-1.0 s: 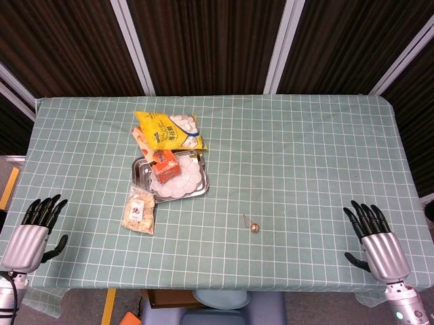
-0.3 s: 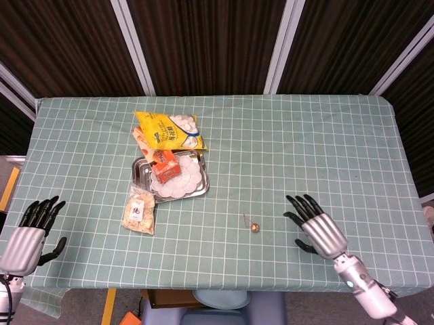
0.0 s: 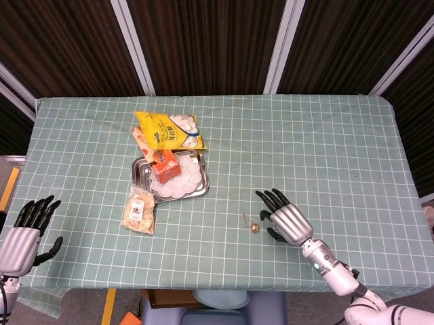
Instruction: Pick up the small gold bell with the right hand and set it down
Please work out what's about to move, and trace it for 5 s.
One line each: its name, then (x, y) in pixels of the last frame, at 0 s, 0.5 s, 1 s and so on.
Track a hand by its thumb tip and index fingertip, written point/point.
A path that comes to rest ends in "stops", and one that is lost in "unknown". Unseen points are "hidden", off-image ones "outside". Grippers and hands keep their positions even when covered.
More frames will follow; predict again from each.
small gold bell: (255, 228) (255, 228) (255, 228) (256, 229) (256, 230) (254, 229) (251, 226) (254, 220) (263, 219) (252, 224) (252, 227)
right robot hand: (269, 229)/(262, 219) (260, 228)/(255, 222) (258, 229)/(254, 224) (258, 229)/(255, 225) (257, 230)/(255, 226) (255, 229)/(253, 225) (251, 225)/(249, 222) (253, 220)/(251, 217) (262, 220)/(260, 217) (255, 224)/(253, 220) (253, 228)/(251, 225)

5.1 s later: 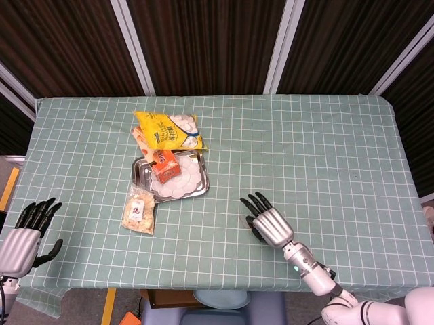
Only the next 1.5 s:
right robot hand: (253, 229)/(251, 225) (254, 232)/(250, 227) (268, 231)/(258, 214) (288, 227)/(274, 198)

